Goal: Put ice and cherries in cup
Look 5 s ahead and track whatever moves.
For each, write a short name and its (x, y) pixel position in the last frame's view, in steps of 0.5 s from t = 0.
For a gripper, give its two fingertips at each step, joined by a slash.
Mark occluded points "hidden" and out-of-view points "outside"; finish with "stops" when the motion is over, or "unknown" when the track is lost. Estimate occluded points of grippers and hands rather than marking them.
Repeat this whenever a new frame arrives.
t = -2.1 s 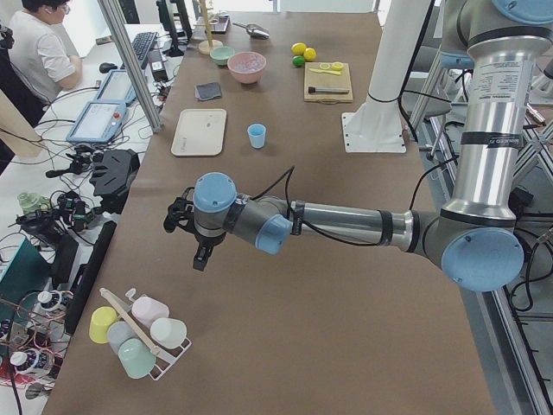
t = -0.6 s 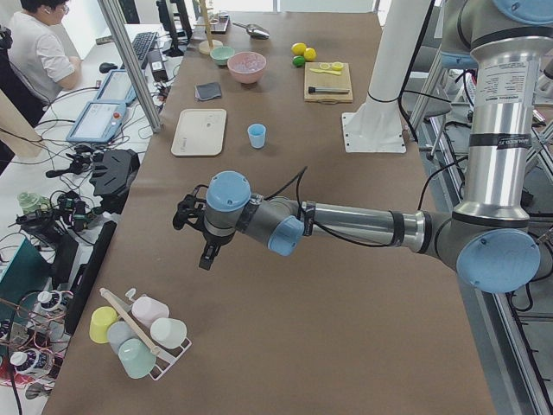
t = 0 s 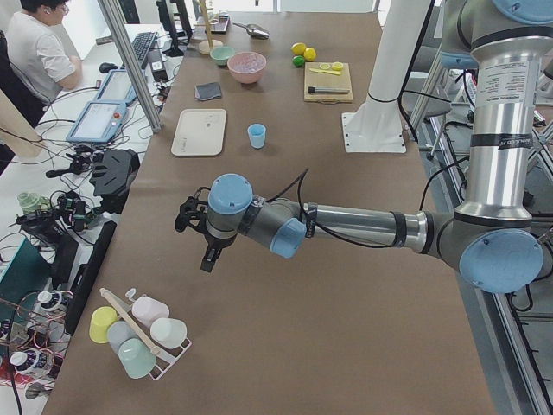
robot's left gripper: (208, 266)/(221, 238) (208, 268)/(221, 241) (205, 267)/(218, 240) (199, 267)/(213, 239) (194, 267)/(208, 240) (193, 267)/(207, 239) (193, 267)/(207, 239) (192, 266)/(206, 239) (190, 264)/(204, 237) (188, 261)/(202, 234) (187, 260)/(201, 233)
robot's right gripper: (253, 2)/outside (245, 34)/(239, 27) (243, 61)/(237, 53) (246, 66)/(240, 58) (246, 69)/(240, 61) (247, 71)/(241, 63) (248, 73)/(242, 65) (247, 73)/(243, 67) (247, 73)/(244, 68) (246, 72)/(244, 69) (243, 66)/(241, 64)

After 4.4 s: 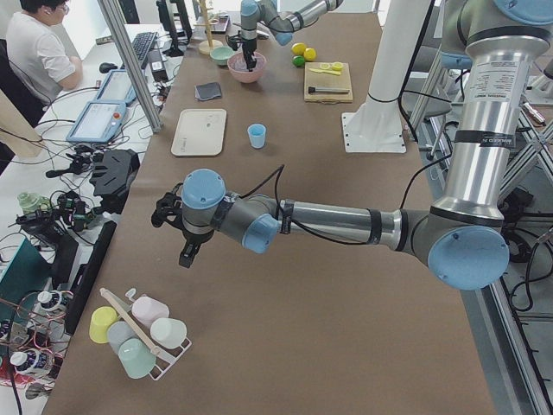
clear ice cube: (251, 71) (248, 80) (245, 88) (243, 97) (249, 110) (256, 124) hidden hidden hidden hidden hidden
robot's left gripper: (188, 262)/(202, 234) (187, 260)/(201, 233) (187, 260)/(201, 233) (182, 261)/(196, 234) (176, 248)/(191, 223) (177, 249)/(192, 224) stops
robot's right gripper: (246, 72)/(244, 69) (243, 68)/(242, 66) (238, 64)/(236, 62) (241, 96)/(240, 94) (250, 116)/(249, 113) (253, 124)/(252, 121) (254, 127)/(250, 117) (240, 88)/(234, 79) (242, 66)/(234, 58) (240, 64)/(231, 54) (240, 63)/(230, 53)

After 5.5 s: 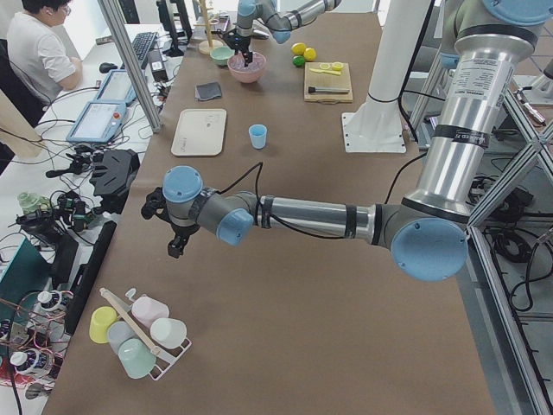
clear ice cube: hidden hidden hidden hidden hidden hidden (244, 62) (249, 86) (253, 110) (257, 131) hidden
robot's right gripper: (241, 64)/(232, 53) (244, 68)/(235, 57) (245, 69)/(235, 58) (243, 68)/(236, 60) (241, 67)/(238, 63) (239, 64)/(236, 61) (240, 58)/(237, 54) (250, 92)/(248, 88) (253, 126)/(251, 122) (252, 129)/(250, 123) (241, 98)/(237, 90)

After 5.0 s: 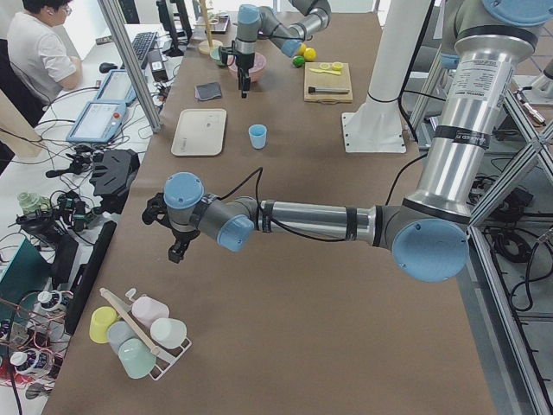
robot's right gripper: (241, 100)/(237, 92) (243, 59)/(238, 52) (245, 62)/(239, 54) (239, 70)/(233, 61) (238, 70)/(232, 62) (236, 68)/(231, 60) (237, 66)/(231, 58) (239, 67)/(233, 59) stops

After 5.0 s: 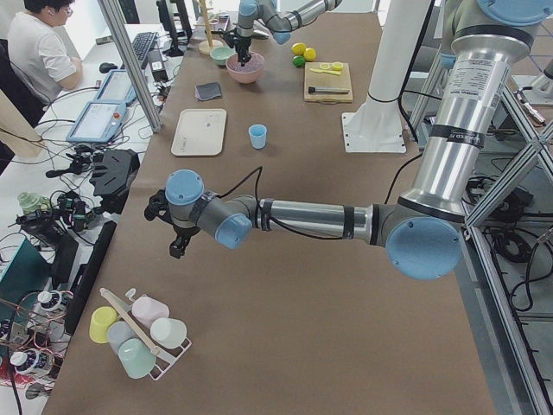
clear ice cube: (242, 67) (250, 81) (258, 95) (263, 108) (259, 116) (255, 124) hidden hidden hidden hidden hidden
robot's left gripper: (181, 253)/(196, 229) (181, 253)/(195, 229) (181, 253)/(196, 229) (180, 252)/(194, 229) (182, 250)/(196, 227) (182, 249)/(197, 226) (183, 247)/(197, 224) (189, 221)/(200, 200) (194, 212)/(206, 194) (197, 210)/(209, 194) (201, 215)/(212, 199)
robot's right gripper: (238, 65)/(235, 61) (239, 56)/(236, 52) (251, 82)/(249, 78) (259, 111)/(257, 107) (251, 124)/(249, 119) (250, 126)/(248, 121) (251, 127)/(247, 117) (240, 104)/(234, 92) (241, 67)/(234, 58) (246, 39)/(238, 33) (254, 27)/(245, 20)

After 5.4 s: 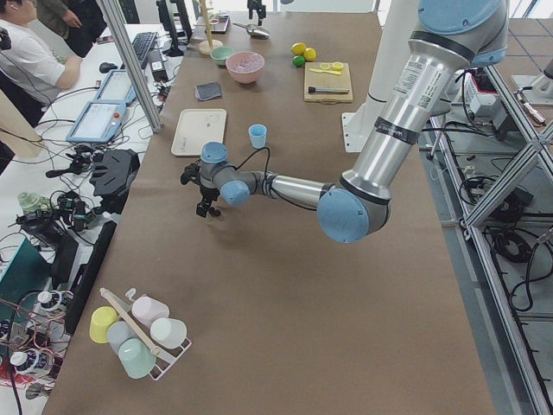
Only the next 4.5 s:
dark red cherries: (214, 212) (214, 193) (214, 174) hidden hidden hidden hidden hidden hidden hidden
robot's left gripper: (205, 218)/(215, 204) (208, 213)/(212, 206) (208, 193)/(210, 188) (213, 143)/(214, 138) (235, 113)/(235, 108) (244, 123)/(244, 118) (247, 126)/(247, 122) (253, 129)/(253, 123) (249, 134)/(250, 116) (227, 159)/(230, 139)

